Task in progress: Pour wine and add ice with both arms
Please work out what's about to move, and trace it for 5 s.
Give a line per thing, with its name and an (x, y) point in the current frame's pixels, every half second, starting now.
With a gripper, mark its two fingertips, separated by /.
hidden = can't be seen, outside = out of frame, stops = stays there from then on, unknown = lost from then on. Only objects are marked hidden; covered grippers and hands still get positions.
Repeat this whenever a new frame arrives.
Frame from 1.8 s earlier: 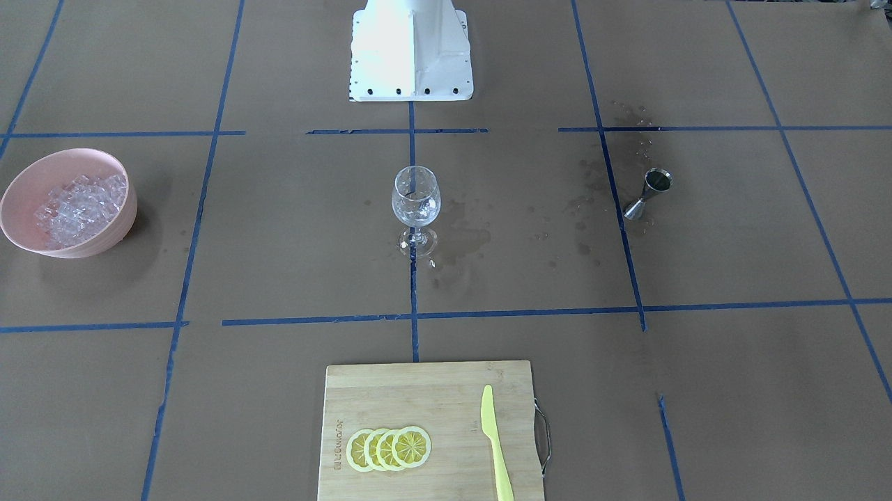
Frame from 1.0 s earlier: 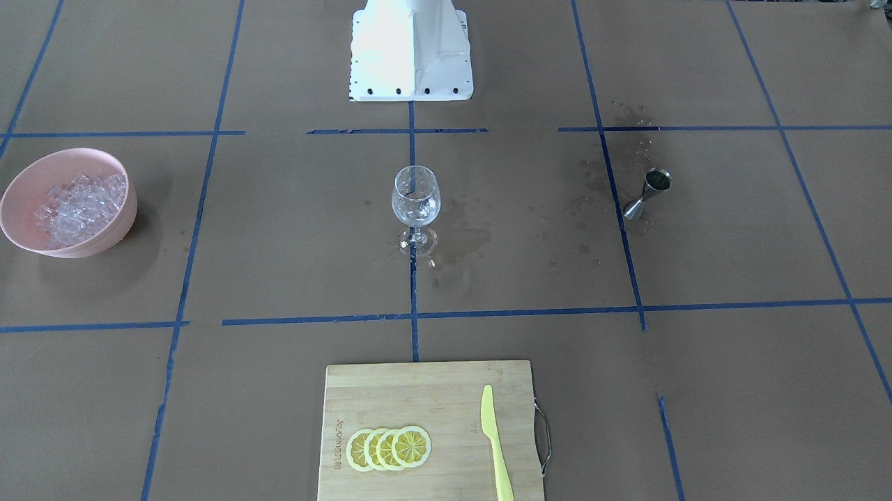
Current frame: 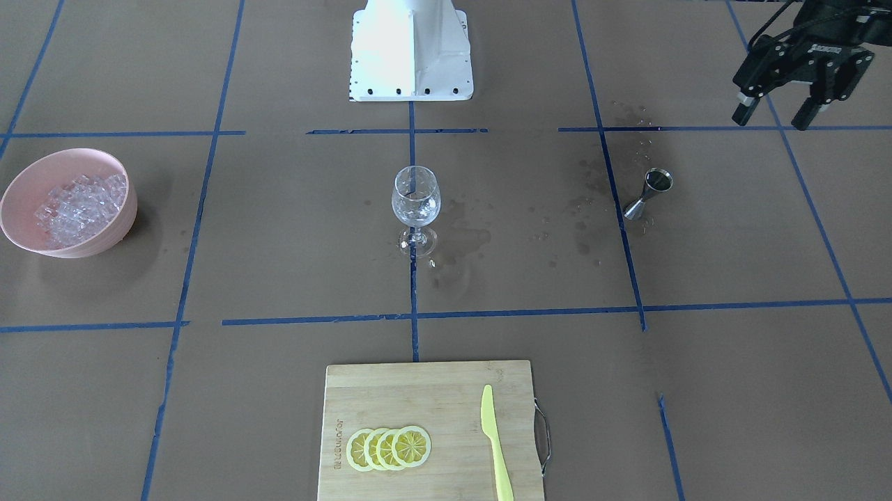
robot's left gripper: (797, 127)/(741, 123) (750, 131)/(701, 131) (693, 131)/(648, 132) (668, 135)/(624, 141) (662, 161)/(621, 169) (659, 178)/(618, 186) (658, 189)/(617, 197) (669, 197)/(633, 206) (668, 201)/(637, 209) (657, 208)/(647, 210) (655, 204)/(646, 206)
robot's right gripper: outside outside outside outside outside (36, 186)/outside (52, 185)/outside (69, 181)/(14, 174) stops

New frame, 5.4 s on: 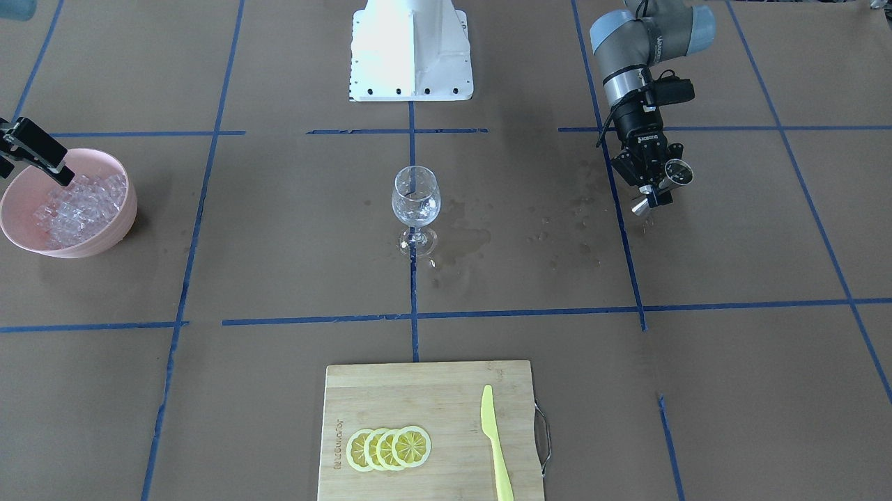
steel jigger: (661, 188) (653, 189) (640, 188) (607, 185) (559, 180) (521, 171) (495, 164) (475, 160) (465, 156) stops
robot's left gripper: (667, 204)/(657, 206) (668, 207)/(657, 210) (650, 208)/(637, 211) (616, 209)/(602, 211) (565, 204)/(551, 204) (526, 192)/(511, 192) (501, 185)/(487, 185) (478, 184)/(465, 184) (476, 180)/(464, 181) (474, 174)/(462, 175) (475, 173)/(464, 176)
robot's right gripper: (69, 181)/(13, 174) (60, 178)/(5, 174) (54, 176)/outside (62, 179)/(7, 175) (67, 189)/(12, 186) (68, 194)/(14, 192) stops

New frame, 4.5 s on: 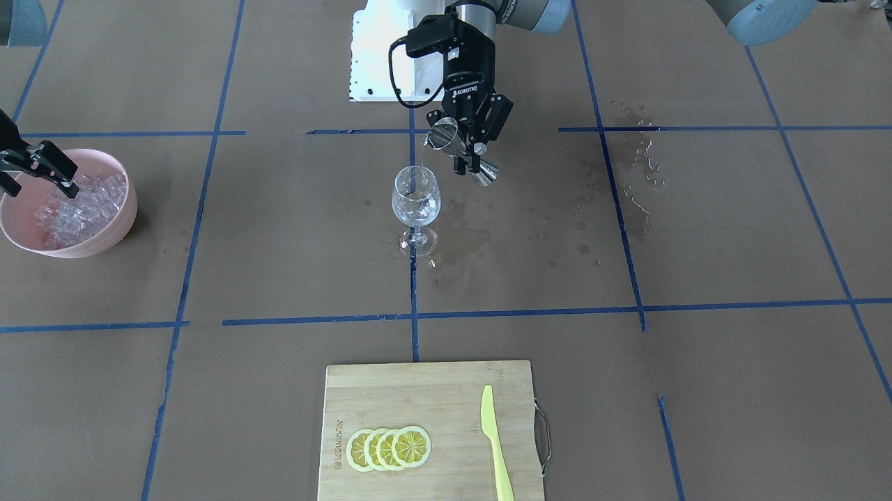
steel jigger: (463, 152) (464, 152) (466, 152) (466, 154) (467, 156) (467, 158) (467, 158) (467, 159) (486, 157) (509, 156) (532, 155)
robot's left gripper: (474, 173)/(462, 175) (475, 173)/(465, 176) (478, 172)/(469, 176) (478, 173)/(471, 177) (476, 173)/(471, 177) (476, 173)/(472, 177) (474, 175)/(472, 180) (474, 177)/(472, 181) (476, 176)/(473, 180) (498, 174)/(494, 179) (537, 170)/(530, 175)
robot's right gripper: (74, 195)/(21, 194) (74, 196)/(21, 194) (74, 196)/(21, 195) (75, 196)/(22, 195) (76, 196)/(23, 195) (77, 196)/(25, 195) (78, 196)/(26, 195) (81, 196)/(29, 195) (82, 196)/(31, 194) (94, 199)/(43, 198) (91, 206)/(41, 203)

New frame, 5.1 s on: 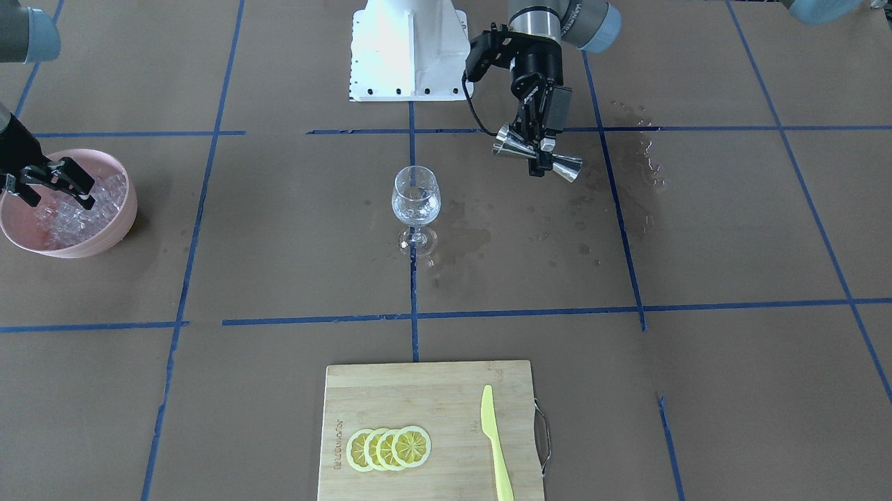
steel jigger: (537, 154) (585, 156) (623, 155) (637, 156) (646, 158) (651, 168) (656, 180) (658, 189) (654, 194) stops
clear ice cube: (68, 214) (68, 214) (68, 214) (67, 211) (66, 207) (66, 197) (68, 186) (71, 179) (78, 178) (88, 176) (111, 170)
robot's left gripper: (545, 171)/(539, 176) (596, 172)/(586, 177) (635, 170)/(625, 176) (653, 171)/(642, 176) (659, 174)/(646, 178) (650, 187)/(637, 188) (660, 200)/(647, 201) (664, 208)/(652, 208) (657, 213)/(646, 213) stops
robot's right gripper: (91, 206)/(40, 204) (88, 210)/(47, 207) (85, 216)/(58, 214) (80, 215)/(66, 215) (78, 208)/(63, 207) (68, 203)/(52, 203) (69, 188)/(54, 189) (83, 177)/(68, 179) (88, 177)/(73, 180) (96, 175)/(81, 179) (120, 169)/(106, 174)

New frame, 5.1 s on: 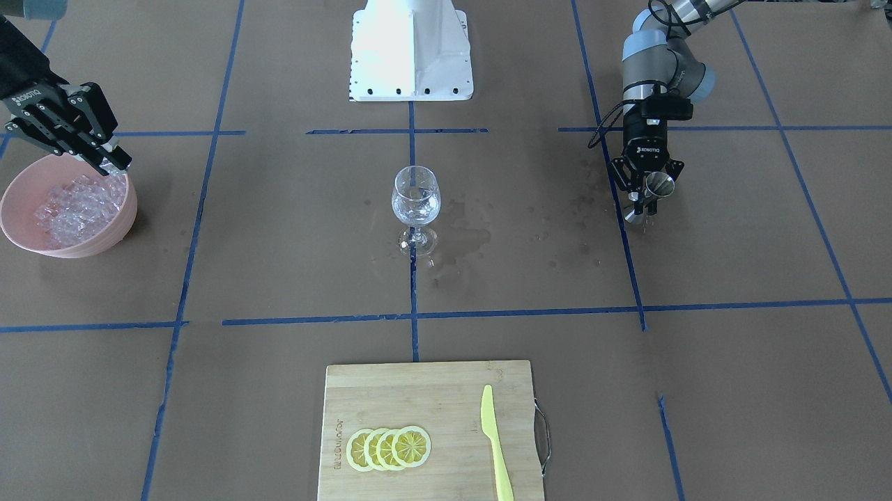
clear ice cube: (116, 168) (146, 162) (175, 156) (184, 154) (195, 153) (211, 153) (243, 148) (296, 149) (369, 157) (410, 170) (412, 189)
robot's left gripper: (651, 215)/(640, 214) (650, 215)/(639, 215) (648, 215)/(636, 215) (649, 216)/(631, 214) (655, 211)/(612, 206) (652, 203)/(608, 196) (662, 182)/(617, 173) (648, 161)/(605, 150) (662, 152)/(619, 144) (673, 148)/(629, 139) (679, 146)/(635, 138)
robot's right gripper: (126, 167)/(112, 172) (158, 159)/(145, 165) (188, 155)/(175, 161) (198, 153)/(185, 159) (205, 152)/(192, 158) (222, 152)/(208, 158) (253, 145)/(239, 152) (310, 143)/(295, 151) (387, 147)/(371, 153) (429, 165)/(413, 171) (430, 174)/(414, 179)

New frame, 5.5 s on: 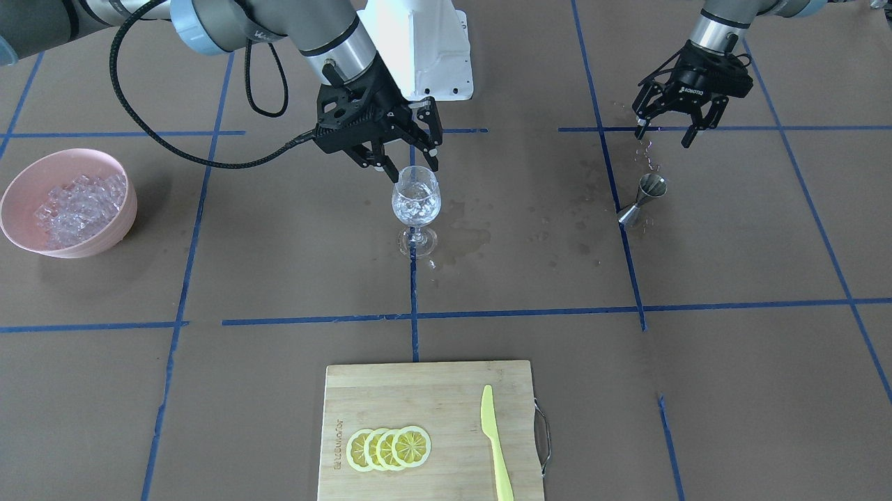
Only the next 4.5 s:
robot's left gripper: (682, 146)/(639, 138) (693, 145)/(649, 136) (752, 150)/(701, 140) (834, 165)/(773, 153) outside/(846, 194) outside outside outside outside outside
robot's right gripper: (434, 169)/(402, 179) (431, 156)/(376, 170) (375, 185)/(317, 195) (266, 227)/(200, 239) (130, 253)/(59, 270) outside outside outside stops

